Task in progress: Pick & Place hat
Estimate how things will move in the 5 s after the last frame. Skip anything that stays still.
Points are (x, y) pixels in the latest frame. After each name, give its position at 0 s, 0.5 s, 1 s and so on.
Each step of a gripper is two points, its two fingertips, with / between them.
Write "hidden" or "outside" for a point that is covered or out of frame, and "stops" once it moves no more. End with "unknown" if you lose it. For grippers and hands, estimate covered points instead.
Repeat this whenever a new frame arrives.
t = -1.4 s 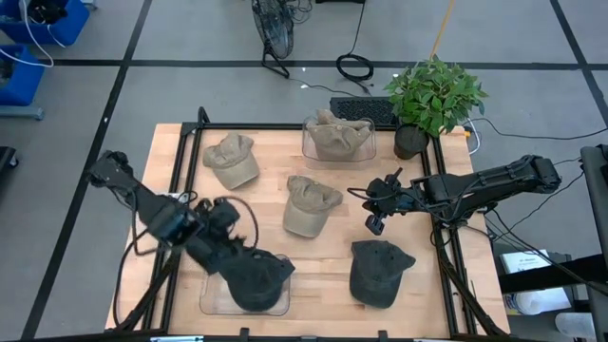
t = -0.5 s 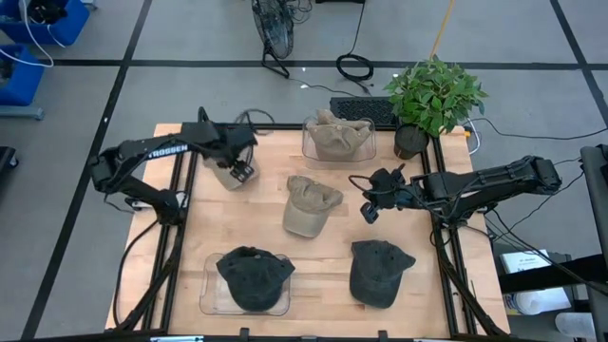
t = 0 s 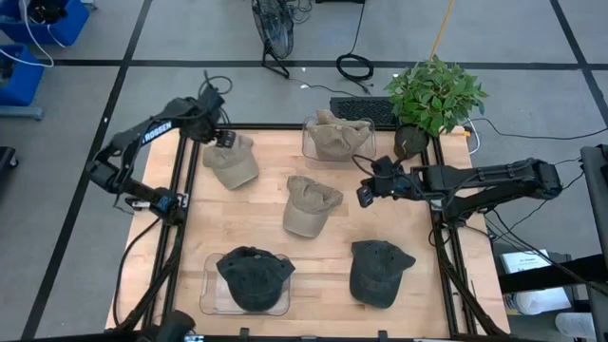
beige cap: (231, 161) (231, 161) (231, 161) (231, 161) (234, 162) (243, 170) (244, 170) (248, 169) (252, 168) (256, 167) (259, 161)
robot's left gripper: (209, 142)/(221, 146) (211, 146)/(221, 148) (212, 145)/(223, 147) (213, 145)/(223, 146) (220, 150)/(228, 151) (231, 152)/(239, 153) (229, 151)/(235, 156) (230, 160)/(233, 164) (236, 155)/(236, 155) (241, 145)/(241, 145) (242, 147)/(242, 147)
robot's right gripper: (360, 182)/(360, 182) (359, 176)/(359, 176) (359, 177)/(359, 177) (358, 178)/(358, 178) (357, 180)/(357, 180) (357, 180)/(357, 180) (356, 179)/(356, 179) (353, 173)/(353, 173) (353, 173)/(353, 173) (354, 168)/(355, 167) (342, 154)/(348, 148)

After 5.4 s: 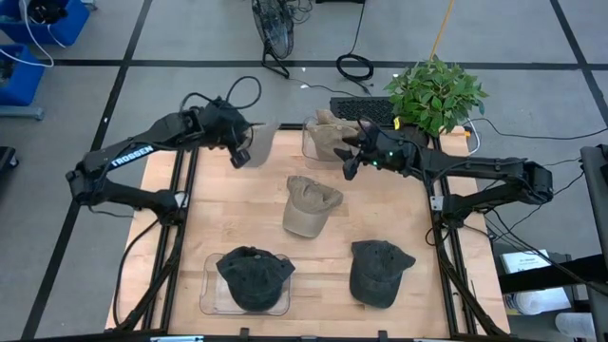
beige cap: (257, 144) (275, 163) (284, 171) (287, 173) (288, 175) (292, 175) (313, 169) (333, 141) (332, 138) (331, 135) (331, 132)
robot's left gripper: (246, 137)/(246, 137) (264, 148)/(264, 149) (269, 156)/(269, 157) (273, 158)/(274, 159) (280, 161)/(280, 161) (283, 159)/(283, 160) (282, 144)/(285, 152) (299, 142)/(303, 157) (320, 156)/(322, 166) (329, 155)/(332, 163) (329, 147)/(332, 155)
robot's right gripper: (333, 148)/(341, 139) (330, 148)/(336, 134) (305, 169)/(308, 154) (288, 165)/(290, 148) (293, 175)/(293, 159) (295, 178)/(295, 169) (308, 163)/(308, 162) (334, 133)/(334, 133) (334, 134)/(334, 134) (334, 133)/(334, 133) (332, 139)/(332, 139)

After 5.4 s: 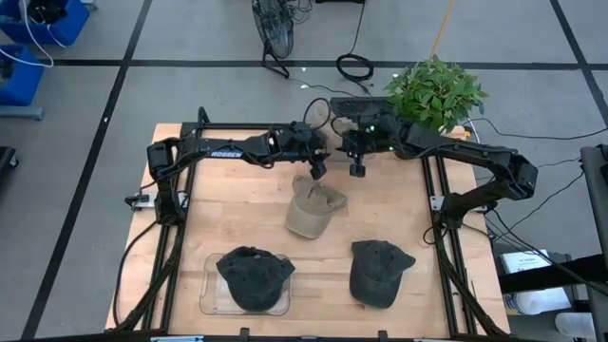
beige cap: (331, 131) (332, 134) (333, 136) (333, 136) (333, 136) (331, 137) (326, 140) (320, 143) (317, 144) (322, 141) (326, 138)
robot's left gripper: (327, 147)/(330, 154) (323, 153)/(326, 161) (316, 146)/(319, 154) (302, 141)/(305, 150) (296, 146)/(299, 154) (288, 144)/(292, 152) (278, 151)/(282, 158) (279, 156)/(284, 163) stops
robot's right gripper: (334, 148)/(334, 148) (334, 145)/(334, 145) (338, 146)/(338, 146) (339, 147)/(340, 146) (340, 148)/(345, 139) (348, 136)/(356, 124) (354, 139)/(360, 128) (348, 155)/(350, 151) (314, 177)/(314, 177) (317, 151)/(317, 151) (335, 147)/(335, 147)

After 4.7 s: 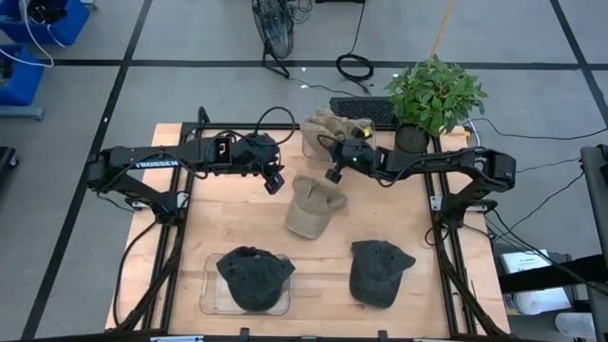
dark gray cap: (379, 274) (379, 274) (379, 274) (379, 274) (379, 274) (379, 274) (379, 274) (376, 275) (368, 273) (351, 245) (334, 199)
robot's left gripper: (279, 158)/(284, 165) (279, 159)/(283, 166) (280, 161)/(285, 169) (284, 176)/(286, 181) (267, 204)/(267, 204) (261, 213)/(261, 214) (263, 216)/(263, 216) (264, 215)/(264, 215) (264, 215)/(264, 215) (275, 202)/(275, 210) (276, 178)/(281, 198)
robot's right gripper: (328, 148)/(328, 148) (340, 142)/(340, 142) (359, 152)/(359, 152) (368, 183)/(368, 183) (391, 227)/(391, 227) (408, 252)/(411, 251) (397, 259)/(409, 255) (398, 267)/(405, 265) (388, 258)/(388, 258) (366, 230)/(366, 230) (346, 184)/(346, 184)

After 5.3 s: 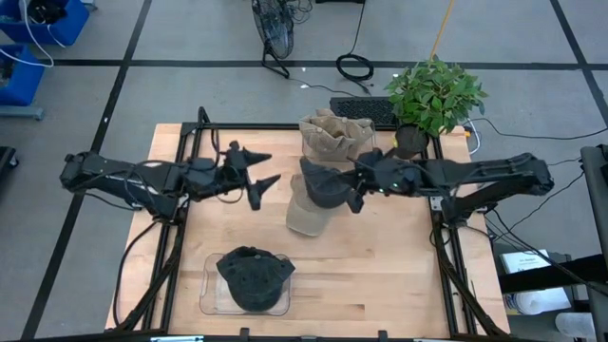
dark gray cap: (325, 184) (320, 184) (314, 183) (308, 184) (300, 195) (284, 220) (269, 244) (260, 260) (253, 273) stops
robot's left gripper: (273, 155)/(282, 175) (293, 149)/(302, 168) (304, 156)/(311, 176) (304, 165)/(308, 179) (304, 186)/(304, 186) (281, 202)/(281, 202) (262, 237)/(262, 238) (264, 286)/(264, 286) (252, 297)/(252, 297) (246, 292)/(246, 292) (246, 290)/(245, 292)
robot's right gripper: (339, 175)/(339, 175) (326, 171)/(326, 171) (326, 167)/(326, 167) (323, 167)/(323, 167) (330, 179)/(333, 174) (344, 193)/(348, 187) (355, 213)/(355, 212) (357, 222)/(357, 222) (351, 222)/(351, 222) (346, 222)/(346, 222) (342, 214)/(342, 214)

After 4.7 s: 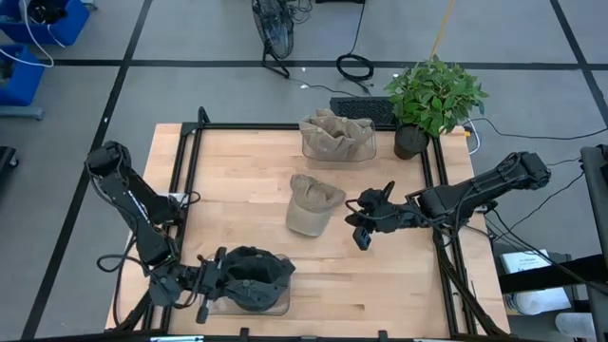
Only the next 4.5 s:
robot's left gripper: (245, 293)/(245, 294) (247, 286)/(246, 291) (246, 282)/(242, 298) (235, 269)/(231, 282) (225, 243)/(222, 252) (241, 215)/(241, 215) (266, 195)/(266, 195) (270, 189)/(271, 190) stops
robot's right gripper: (345, 219)/(345, 219) (342, 212)/(342, 212) (342, 212)/(342, 212) (342, 211)/(342, 211) (342, 207)/(342, 207) (340, 206)/(340, 206) (333, 190)/(333, 190) (346, 196)/(349, 192) (343, 196)/(350, 188) (334, 203)/(340, 196)

